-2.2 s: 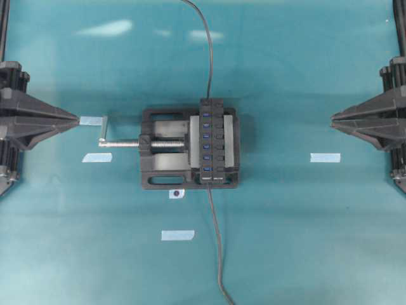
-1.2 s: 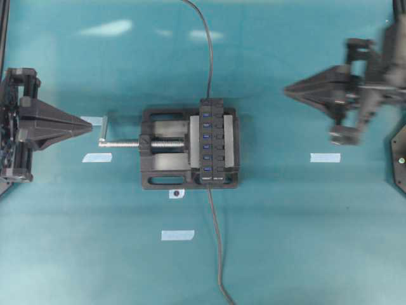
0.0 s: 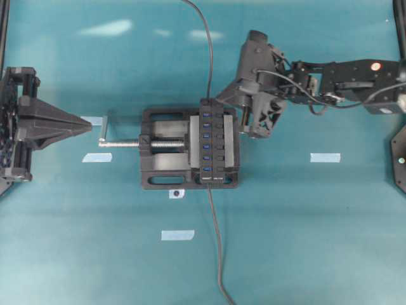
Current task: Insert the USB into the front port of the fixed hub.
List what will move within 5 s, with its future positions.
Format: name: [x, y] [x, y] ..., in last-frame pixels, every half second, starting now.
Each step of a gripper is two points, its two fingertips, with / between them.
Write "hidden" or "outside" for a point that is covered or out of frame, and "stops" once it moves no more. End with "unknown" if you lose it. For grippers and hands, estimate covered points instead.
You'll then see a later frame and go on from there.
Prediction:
black USB plug with cable: [207, 102] [207, 102] [207, 102] [207, 102] [207, 102] [207, 102] [207, 102] [208, 104] [209, 110] [208, 125] [207, 139]
robot's left gripper: [83, 119]/[83, 121] [82, 118]/[82, 120] [75, 115]/[75, 117] stops
robot's right gripper: [220, 95]/[220, 95] [220, 99]/[221, 98] [212, 114]/[219, 81] [201, 113]/[208, 81] [200, 112]/[206, 82] [201, 110]/[205, 90] [203, 102]/[204, 97] [203, 103]/[204, 98] [204, 110]/[205, 105] [203, 117]/[204, 111] [201, 142]/[201, 137]

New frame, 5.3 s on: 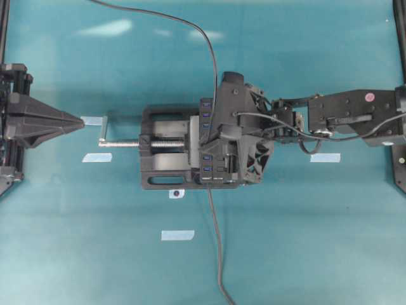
black USB plug with cable: [206, 147] [208, 158] [206, 166] stops
robot's left gripper: [73, 116]/[72, 118] [71, 118]/[71, 120] [71, 120]/[71, 122] [71, 120]/[71, 122] [71, 121]/[71, 123] [71, 121]/[71, 123] [71, 121]/[71, 123] [71, 121]/[71, 123] [72, 121]/[72, 123] [68, 120]/[68, 122] [65, 120]/[65, 122]
robot's right gripper: [201, 146]/[201, 141] [203, 157]/[203, 152] [204, 164]/[204, 160] [204, 167]/[204, 162] [204, 169]/[204, 164] [205, 169]/[205, 164] [206, 171]/[206, 166] [207, 173]/[207, 169] [207, 179]/[208, 164] [209, 192]/[211, 160] [212, 187]/[214, 154]

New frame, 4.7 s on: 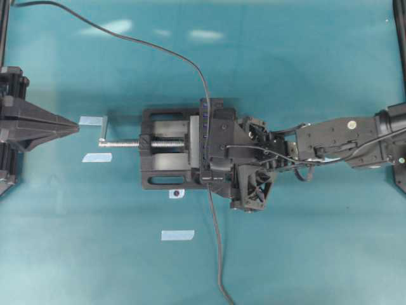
robot's right gripper: [213, 191]/[215, 158] [211, 184]/[213, 151] [203, 172]/[206, 148] [204, 162]/[204, 159] [203, 165]/[203, 162] [204, 167]/[204, 164] [205, 167]/[205, 164] [205, 168]/[205, 163] [203, 176]/[207, 153] [201, 175]/[207, 142] [216, 173]/[222, 138]

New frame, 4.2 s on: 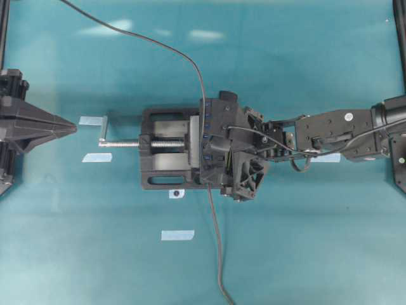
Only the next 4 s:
robot's left gripper: [64, 120]/[63, 122] [62, 120]/[61, 121] [57, 119]/[57, 121] [52, 119]/[52, 121] [51, 121]/[50, 123] [50, 121]/[50, 123] [50, 121]/[50, 123] [50, 121]/[50, 123] [53, 124]/[53, 126]
robot's right gripper: [202, 180]/[208, 147] [205, 173]/[211, 139] [228, 172]/[233, 137] [235, 170]/[239, 134] [241, 170]/[244, 135] [254, 169]/[257, 133] stops

